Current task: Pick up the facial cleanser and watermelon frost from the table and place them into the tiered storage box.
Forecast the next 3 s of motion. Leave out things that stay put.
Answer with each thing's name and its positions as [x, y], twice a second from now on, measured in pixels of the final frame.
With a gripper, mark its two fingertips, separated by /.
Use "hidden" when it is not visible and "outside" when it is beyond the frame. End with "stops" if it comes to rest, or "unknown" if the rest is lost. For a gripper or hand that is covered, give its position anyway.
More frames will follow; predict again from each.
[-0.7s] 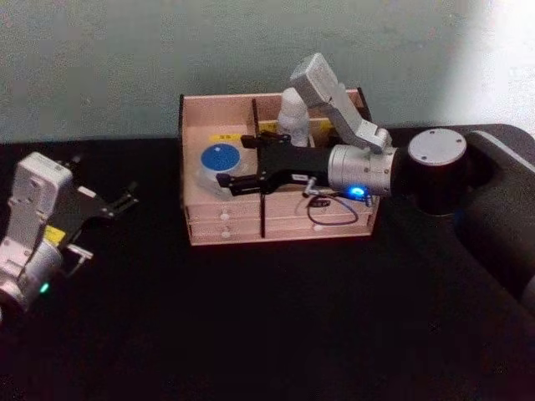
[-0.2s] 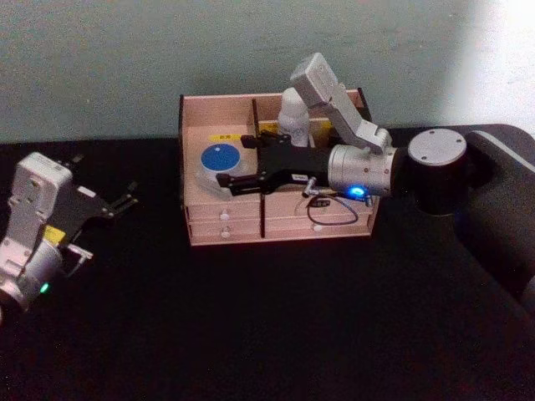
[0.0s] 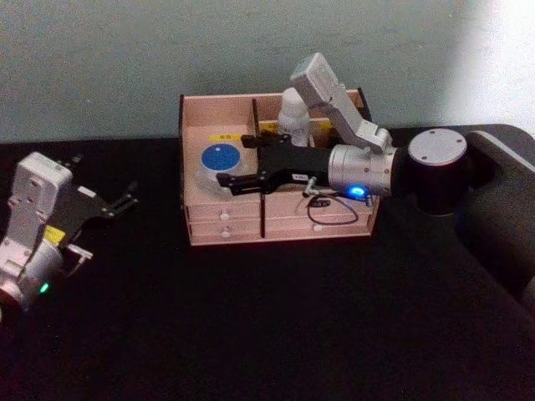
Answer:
robot's right gripper: [220, 176]/[243, 139] [218, 164]/[242, 126] [245, 158]/[270, 116] [345, 162]/[378, 124] [425, 153]/[477, 132] [424, 175]/[476, 159] [420, 179]/[470, 163]

